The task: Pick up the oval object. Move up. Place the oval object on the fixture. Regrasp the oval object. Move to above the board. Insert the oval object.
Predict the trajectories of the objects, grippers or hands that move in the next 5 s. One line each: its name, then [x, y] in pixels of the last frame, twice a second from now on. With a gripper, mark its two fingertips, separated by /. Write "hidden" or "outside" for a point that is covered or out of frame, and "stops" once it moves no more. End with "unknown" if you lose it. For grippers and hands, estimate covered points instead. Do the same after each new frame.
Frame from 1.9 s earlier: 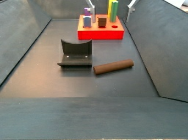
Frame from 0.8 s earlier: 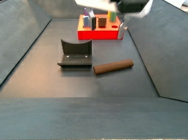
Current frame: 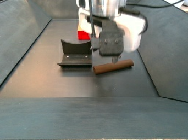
brown oval peg: [113, 67] [113, 67] hidden hidden hidden hidden [112, 61] [111, 51] [108, 38] [103, 23] [97, 11]
gripper: [96, 52]/[114, 62] [98, 61]/[113, 72] [99, 62]/[114, 74] [100, 64]/[114, 77] [103, 67]/[109, 73] [102, 66]/[109, 72] [102, 63]/[108, 68] [102, 53]/[108, 58] [102, 38]/[110, 43] [102, 21]/[111, 26] [88, 14]/[98, 17]

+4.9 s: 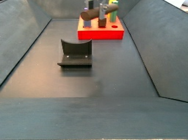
brown oval peg: [100, 12] [88, 10] [78, 8] [75, 11] [75, 16] [76, 29] hidden [77, 45] stops
gripper: [90, 14]/[100, 18] [78, 12]/[90, 14] [71, 13]/[83, 13] [68, 18]/[80, 18] [68, 19]/[81, 18] [71, 36]/[82, 36] [72, 51]/[81, 51] [68, 53]/[85, 53] [63, 43]/[85, 43] [61, 28]/[85, 27] [72, 29]/[97, 27]

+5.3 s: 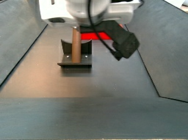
brown oval peg: [77, 45] [77, 45] [77, 45] [77, 45] [77, 45] [77, 45] [77, 45] [77, 45] [77, 45] [76, 42] [76, 35]
gripper: [79, 29]/[104, 27] [94, 31]/[116, 32] [97, 28]/[115, 31] [99, 28]/[113, 33] [100, 29]/[109, 33] [102, 31]/[106, 31] [100, 31]/[102, 30] [93, 32]/[92, 30] [86, 32]/[84, 31] [80, 32]/[78, 31] [77, 27]/[75, 26]

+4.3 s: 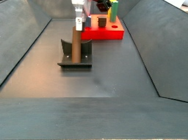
brown oval peg: [77, 45] [76, 38] [76, 31] [74, 21] [72, 8] [82, 1] hidden hidden hidden hidden hidden
gripper: [83, 32]/[80, 31] [77, 30]/[75, 29] [76, 19]/[74, 17] [73, 3]/outside outside outside outside outside outside stops

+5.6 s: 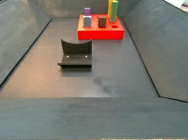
brown oval peg: hidden [98, 0] [98, 0] [99, 0] [100, 0] [98, 2] [99, 2] [100, 2] [99, 3] [100, 3] [101, 4]

